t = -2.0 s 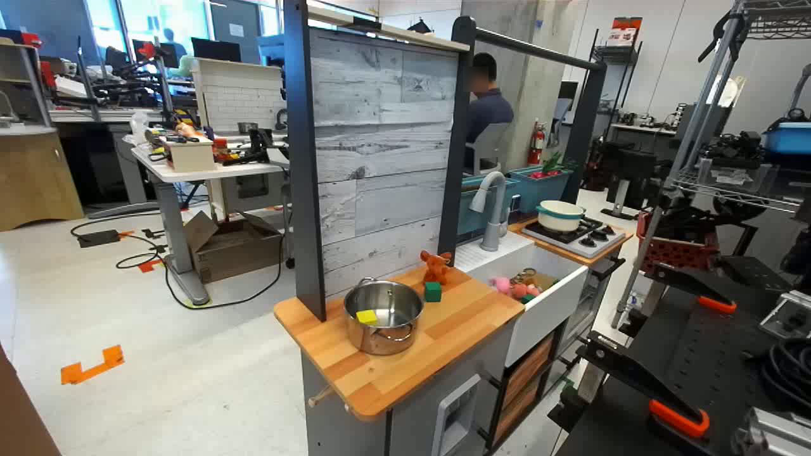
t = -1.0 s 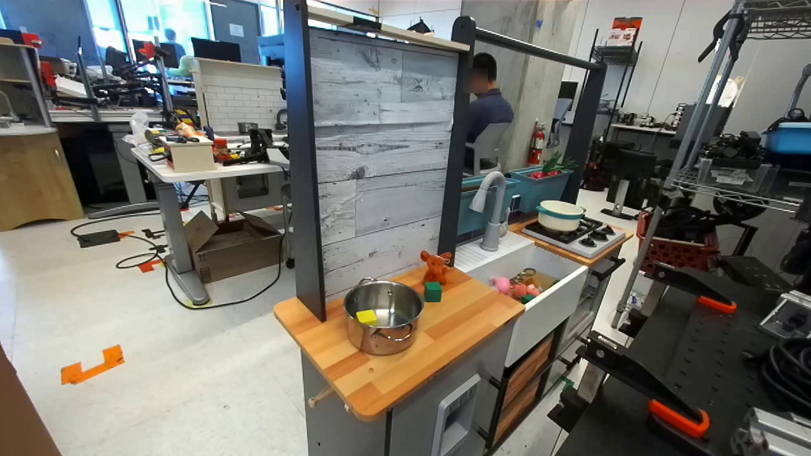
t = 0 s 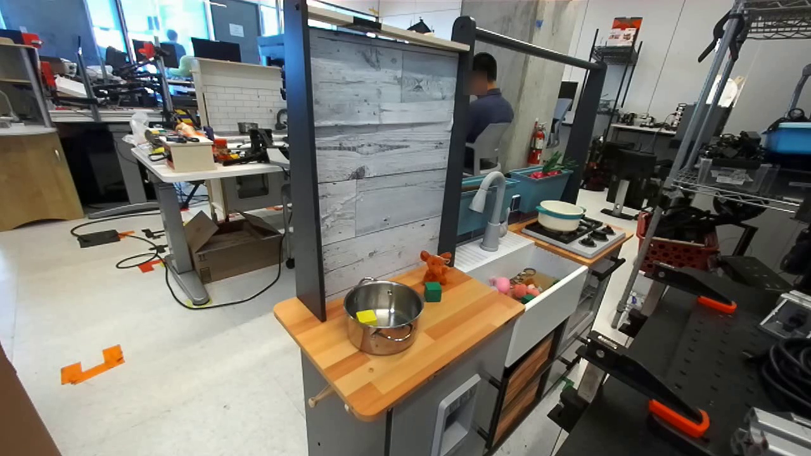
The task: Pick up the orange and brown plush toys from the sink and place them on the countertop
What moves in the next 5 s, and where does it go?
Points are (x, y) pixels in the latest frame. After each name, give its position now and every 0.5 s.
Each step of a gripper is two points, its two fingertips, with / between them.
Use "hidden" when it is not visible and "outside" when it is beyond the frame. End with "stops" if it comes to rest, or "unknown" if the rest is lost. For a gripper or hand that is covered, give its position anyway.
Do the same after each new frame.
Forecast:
gripper: outside outside (625, 65)/(598, 76) (583, 117)/(561, 139) (572, 131)/(553, 155) (567, 156)/(559, 177) (539, 168)/(527, 191) (522, 198)/(502, 223) (520, 225)/(499, 247) (510, 252)/(491, 273) (514, 284)/(500, 305)

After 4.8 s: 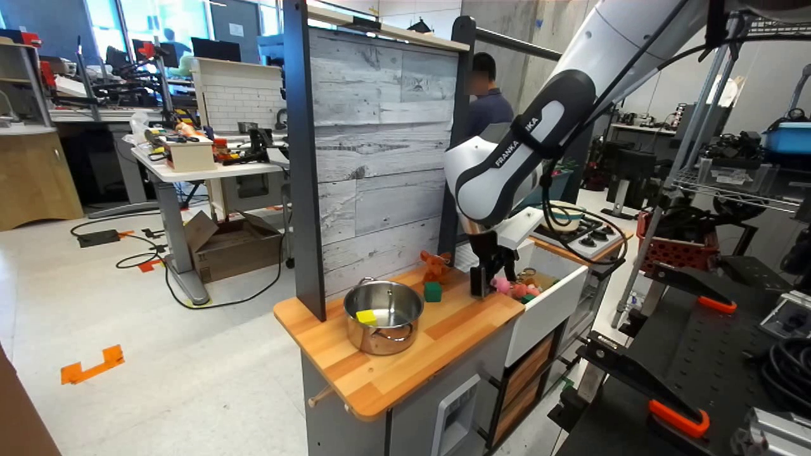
gripper: (512, 280)/(495, 302) (515, 282)/(501, 302) (535, 273)/(518, 294) (558, 277)/(539, 296) (549, 291)/(534, 312) (541, 303)/(534, 314) (524, 294)/(524, 294) (517, 266)/(516, 267) (527, 273)/(515, 287) (545, 286)/(528, 308) (542, 271)/(524, 291)

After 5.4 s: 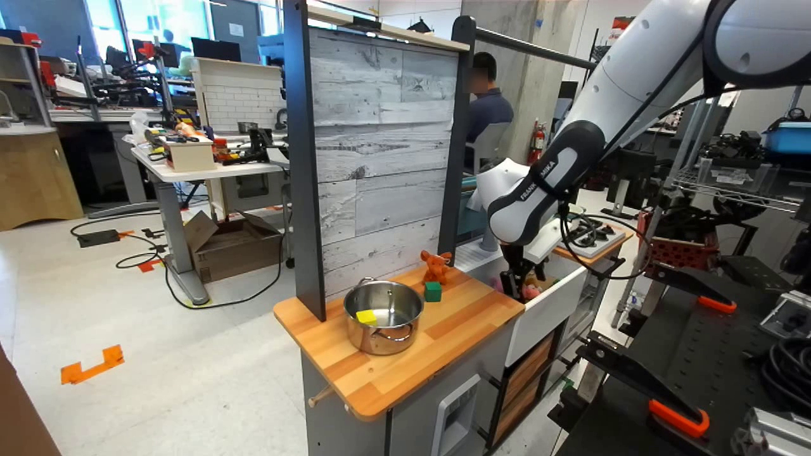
gripper: (541, 280)/(523, 301) (540, 279)/(522, 301) (545, 286)/(536, 296) (538, 283)/(538, 283) (530, 279)/(524, 285) (535, 278)/(517, 295) (545, 286)/(526, 307) (543, 270)/(519, 288) (539, 275)/(513, 292) (534, 284)/(522, 292) (524, 285)/(524, 286)

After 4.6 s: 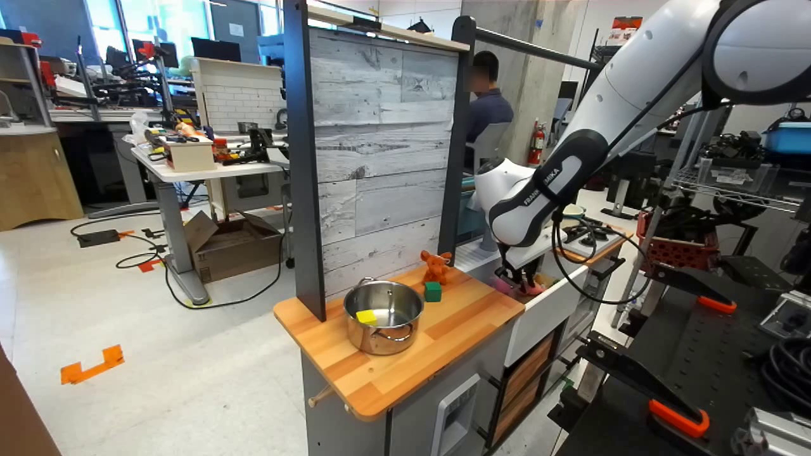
gripper: (532, 285)/(524, 290) (520, 285)/(520, 285) (521, 275)/(513, 281) (549, 263)/(526, 278) (560, 283)/(534, 303) (555, 285)/(528, 302) (549, 272)/(522, 290) (550, 271)/(522, 289) (548, 277)/(532, 287) (534, 282)/(533, 283) (518, 285)/(508, 294)

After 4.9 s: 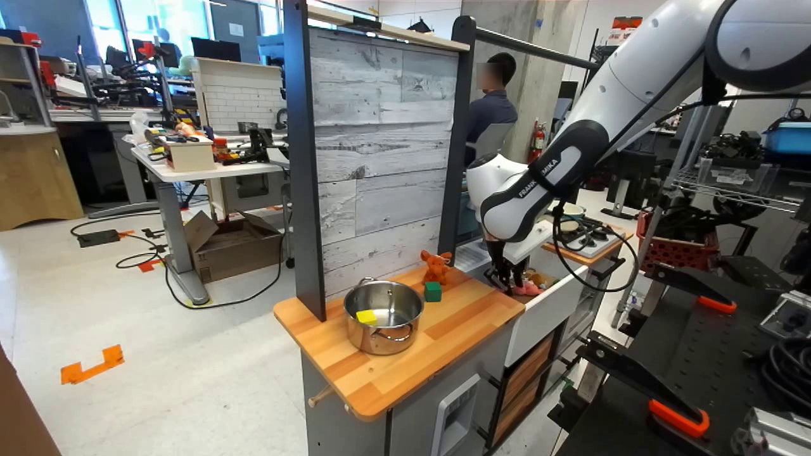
spotted brown plush toy: hidden hidden hidden hidden hidden (501, 289) (501, 286) (499, 281) (479, 269) (486, 282) (488, 291)
gripper: (520, 285)/(511, 293) (519, 284)/(506, 302) (530, 295)/(523, 314) (533, 296)/(521, 319) (533, 308)/(527, 320) (521, 307)/(520, 308) (526, 298)/(526, 299) (520, 286)/(519, 287) (498, 279)/(497, 280) (500, 280)/(500, 281) (502, 269)/(495, 282)

